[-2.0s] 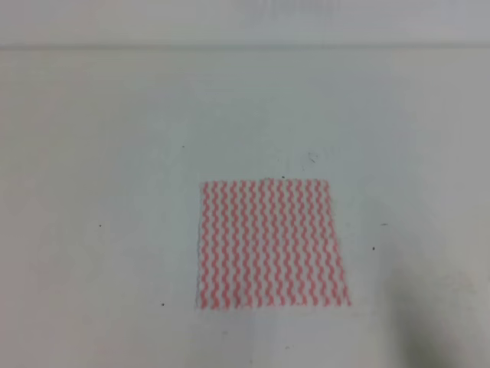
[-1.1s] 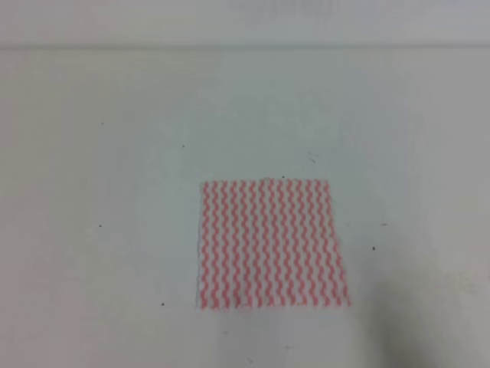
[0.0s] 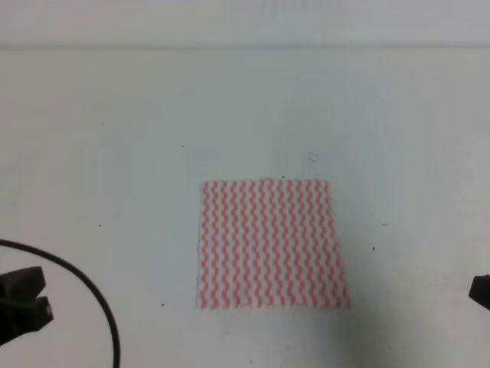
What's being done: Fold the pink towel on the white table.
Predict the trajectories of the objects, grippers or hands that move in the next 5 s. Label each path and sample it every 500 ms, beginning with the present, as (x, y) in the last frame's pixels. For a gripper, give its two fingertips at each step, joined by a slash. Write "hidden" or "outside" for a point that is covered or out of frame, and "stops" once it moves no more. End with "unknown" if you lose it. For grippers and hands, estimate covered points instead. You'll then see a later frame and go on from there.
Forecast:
robot's left gripper: (31, 277)/(32, 277) (113, 250)/(113, 250) (148, 252)/(149, 252) (152, 260)/(152, 260) (151, 259)/(152, 259) (151, 259)/(152, 259) (151, 259)/(152, 260) (151, 259)/(152, 259) (152, 261)/(153, 261) (152, 261)/(153, 262) (154, 264)/(154, 265)
robot's right gripper: outside (414, 294)/(414, 294) (305, 305)/(305, 305) (342, 296)/(344, 296) (333, 299)/(368, 307) (327, 308)/(363, 318) (322, 300)/(357, 311) (323, 300)/(353, 309) (330, 304)/(347, 309) (336, 307)/(342, 309) (339, 296)/(339, 296)

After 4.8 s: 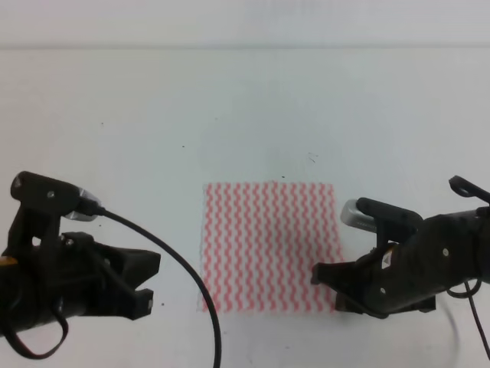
pink zigzag towel: (273, 248) (271, 245) (269, 242) (269, 239) (268, 237) (268, 235) (268, 234) (268, 234) (268, 233) (269, 231) (271, 227)
robot's left gripper: (153, 263)/(153, 263) (155, 267)/(155, 267) (157, 261)/(171, 280) (165, 244)/(196, 305) (192, 265)/(207, 331) (196, 268)/(209, 329) (199, 277)/(209, 338) (199, 292)/(204, 331) (202, 305)/(202, 307) (210, 272)/(210, 273) (219, 240)/(219, 240)
robot's right gripper: (339, 305)/(340, 305) (335, 276)/(335, 276) (330, 253)/(330, 253) (327, 249)/(328, 249) (326, 242)/(327, 243) (326, 242)/(327, 242) (327, 242)/(327, 242) (327, 242)/(327, 242) (327, 242)/(327, 242) (327, 241)/(327, 241) (328, 233)/(328, 233)

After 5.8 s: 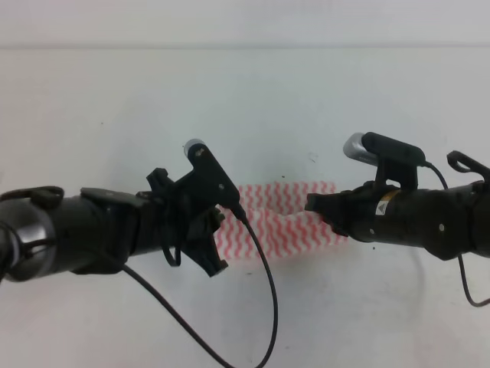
pink zigzag towel: (275, 220) (275, 219) (277, 215) (277, 215) (276, 214) (276, 213) stops
robot's left gripper: (221, 219)/(221, 220) (215, 218)/(215, 219) (217, 214)/(218, 214) (217, 214)/(217, 214) (213, 200)/(213, 200) (217, 199)/(217, 200) (216, 200)/(216, 200) (214, 199)/(214, 199) (214, 193)/(214, 194) (209, 187)/(209, 187) (209, 190)/(209, 190)
robot's right gripper: (328, 218)/(329, 218) (327, 213)/(327, 213) (336, 206)/(336, 206) (335, 201)/(335, 201) (327, 195)/(327, 195) (325, 193)/(325, 193) stops

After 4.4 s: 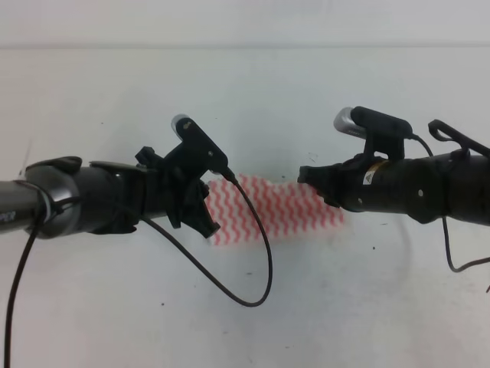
robot's left gripper: (210, 187)/(210, 187) (209, 190)/(209, 190) (211, 191)/(211, 191) (200, 172)/(217, 192) (201, 144)/(227, 162) (254, 163)/(261, 169) (271, 196)/(271, 196) (289, 217)/(289, 217) (296, 212)/(296, 212) (298, 211)/(298, 211) (301, 199)/(301, 199)

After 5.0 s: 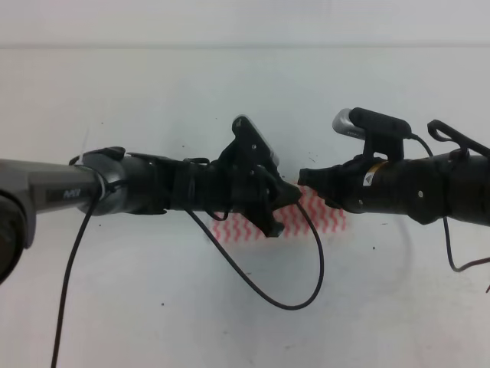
robot's left gripper: (301, 199)/(301, 199) (304, 210)/(304, 211) (308, 210)/(308, 210) (309, 199)/(309, 199) (307, 193)/(307, 193) (306, 193)/(306, 193) (299, 177)/(299, 177) (266, 167)/(266, 167) (252, 214)/(252, 215) (249, 225)/(249, 225) (257, 211)/(257, 211)
robot's right gripper: (322, 192)/(322, 192) (322, 191)/(322, 192) (322, 191)/(322, 191) (322, 191)/(322, 191) (321, 191)/(323, 191) (312, 187)/(332, 193) (310, 183)/(336, 190) (327, 188)/(339, 189) (318, 214)/(319, 214) (319, 228)/(319, 228) (323, 217)/(323, 217)

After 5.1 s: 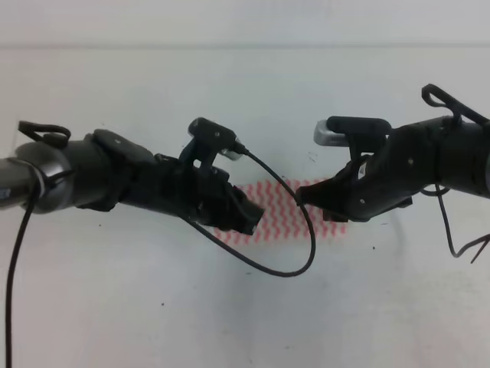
robot's left gripper: (256, 216)/(257, 216) (250, 228)/(250, 228) (271, 214)/(271, 214) (293, 224)/(293, 224) (303, 207)/(303, 207) (307, 228)/(307, 228) (311, 232)/(311, 232) (280, 197)/(280, 197) (248, 203)/(248, 203) (238, 207)/(239, 207) (239, 206)/(239, 206)
robot's right gripper: (324, 215)/(324, 215) (327, 216)/(327, 216) (359, 207)/(359, 207) (366, 206)/(366, 206) (365, 202)/(365, 202) (365, 202)/(365, 202) (365, 201)/(365, 201) (361, 198)/(363, 199) (338, 202)/(374, 208) (323, 204)/(361, 211) (320, 209)/(357, 215)

